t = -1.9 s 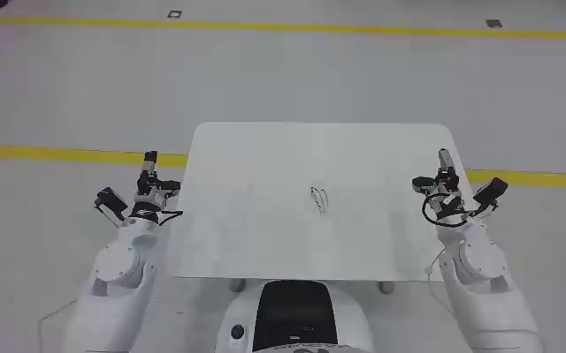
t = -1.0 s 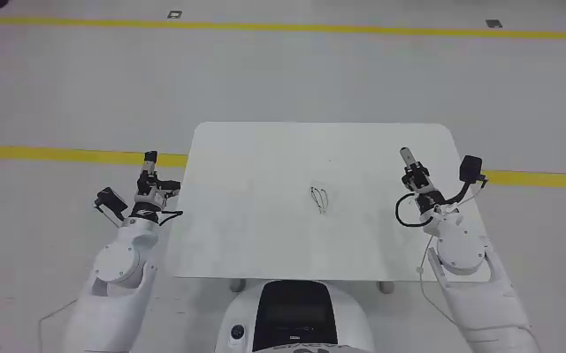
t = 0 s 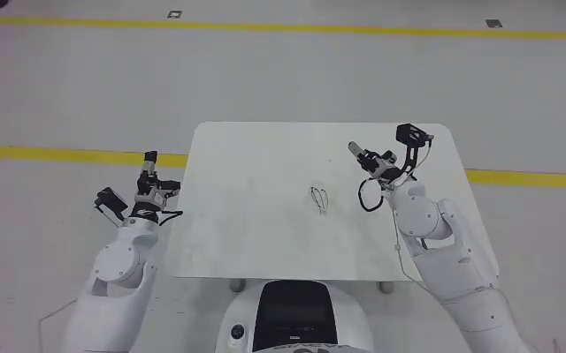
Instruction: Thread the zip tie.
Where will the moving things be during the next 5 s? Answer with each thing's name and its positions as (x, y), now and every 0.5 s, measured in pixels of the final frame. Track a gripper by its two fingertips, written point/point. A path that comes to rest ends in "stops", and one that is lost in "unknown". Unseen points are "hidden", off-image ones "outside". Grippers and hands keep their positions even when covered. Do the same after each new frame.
robot's right gripper: (347, 143)/(382, 158) (330, 151)/(377, 148) (317, 169)/(364, 158) (309, 192)/(352, 173) (307, 198)/(348, 179) (292, 195)/(334, 185) (295, 195)/(336, 186) (296, 197)/(338, 187) (298, 199)/(339, 189) (296, 200)/(337, 188) (303, 201)/(333, 189)

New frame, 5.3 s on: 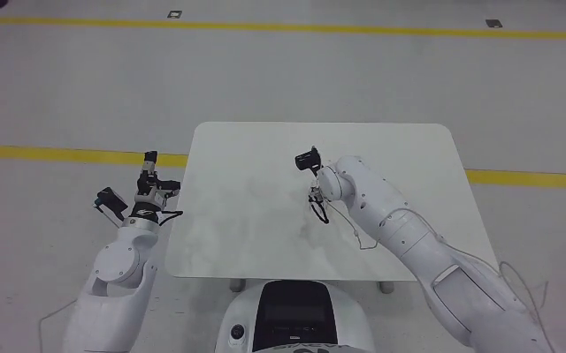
robot's right gripper: (311, 199)/(326, 193) (314, 195)/(323, 192) (315, 197)/(324, 194) (314, 198)/(323, 195) (314, 197)/(321, 195) (318, 196)/(319, 196) (311, 197)/(324, 193) (315, 197)/(322, 195) (317, 193)/(318, 193) (317, 188)/(318, 188) (319, 187)/(319, 187)

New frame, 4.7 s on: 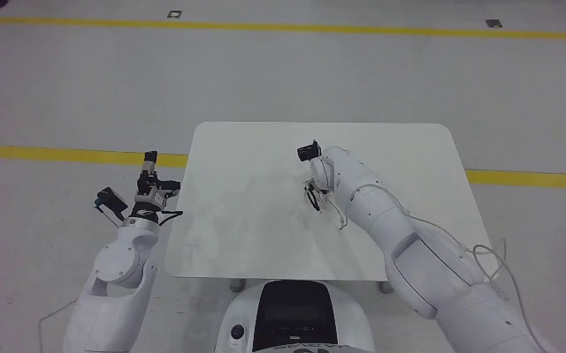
robot's right gripper: (318, 187)/(319, 187) (319, 187)/(320, 187) (322, 189)/(322, 189) (318, 190)/(319, 190) (315, 190)/(316, 190) (314, 186)/(314, 186) (315, 180)/(315, 180) (318, 182)/(318, 182) (319, 178)/(320, 178) (318, 179)/(319, 178) (319, 170)/(320, 169)

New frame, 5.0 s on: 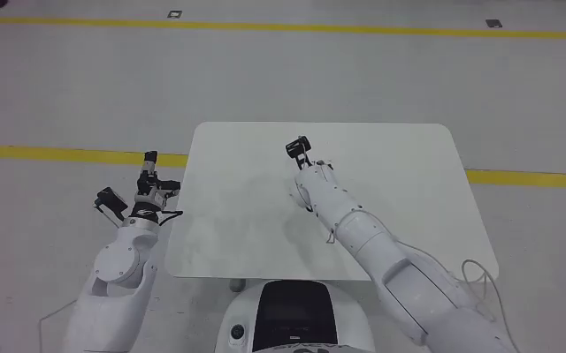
robot's right gripper: (319, 170)/(320, 169) (323, 169)/(324, 169) (323, 174)/(323, 174) (321, 174)/(321, 174) (327, 175)/(327, 175) (323, 180)/(324, 180) (319, 180)/(320, 179) (322, 175)/(322, 175) (327, 165)/(327, 165) (318, 143)/(319, 142) (318, 142)/(319, 142)

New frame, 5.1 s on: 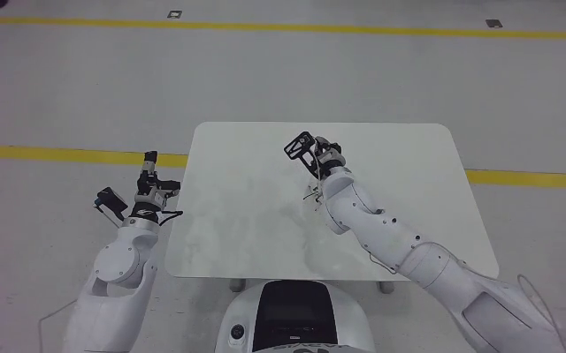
thin zip tie: hidden hidden hidden hidden (290, 137) (283, 134) (273, 124) (265, 126) (256, 128) (252, 126) (247, 123)
robot's left gripper: (171, 183)/(150, 152) (171, 183)/(150, 152) (171, 183)/(150, 152) (171, 183)/(150, 152) (171, 183)/(150, 152) (171, 183)/(150, 152) (143, 172)/(149, 151) (120, 165)/(145, 150) (144, 157)/(204, 168) (157, 156)/(216, 169) (185, 156)/(240, 172)
robot's right gripper: (318, 142)/(319, 142) (307, 142)/(307, 141) (298, 141)/(299, 141) (300, 136)/(301, 135) (289, 135)/(289, 135) (282, 132)/(282, 132) (274, 122)/(274, 122) (266, 124)/(267, 124) (255, 127)/(256, 127) (252, 124)/(253, 124) (247, 120)/(247, 120)

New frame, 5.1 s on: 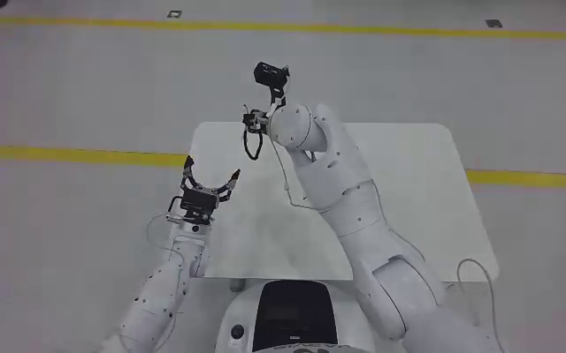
thin zip tie: (246, 122) (243, 124) (241, 126) (239, 128) (238, 129) (237, 130) (235, 131) (235, 131) (235, 134) (233, 139) (233, 139)
robot's left gripper: (185, 156)/(240, 172) (196, 147)/(245, 168) (199, 144)/(249, 166) (200, 140)/(250, 161) (200, 138)/(247, 160) (217, 139)/(241, 151) (223, 140)/(240, 149) (231, 144)/(231, 144) (230, 145)/(231, 145) (228, 147)/(229, 147) (225, 149)/(226, 149)
robot's right gripper: (247, 120)/(247, 120) (245, 123)/(246, 123) (243, 125)/(244, 125) (239, 125)/(240, 125) (239, 126)/(239, 126) (237, 127)/(238, 127) (235, 128)/(236, 129) (236, 129)/(236, 129) (235, 130)/(236, 130) (220, 121)/(262, 133) (233, 116)/(276, 132)

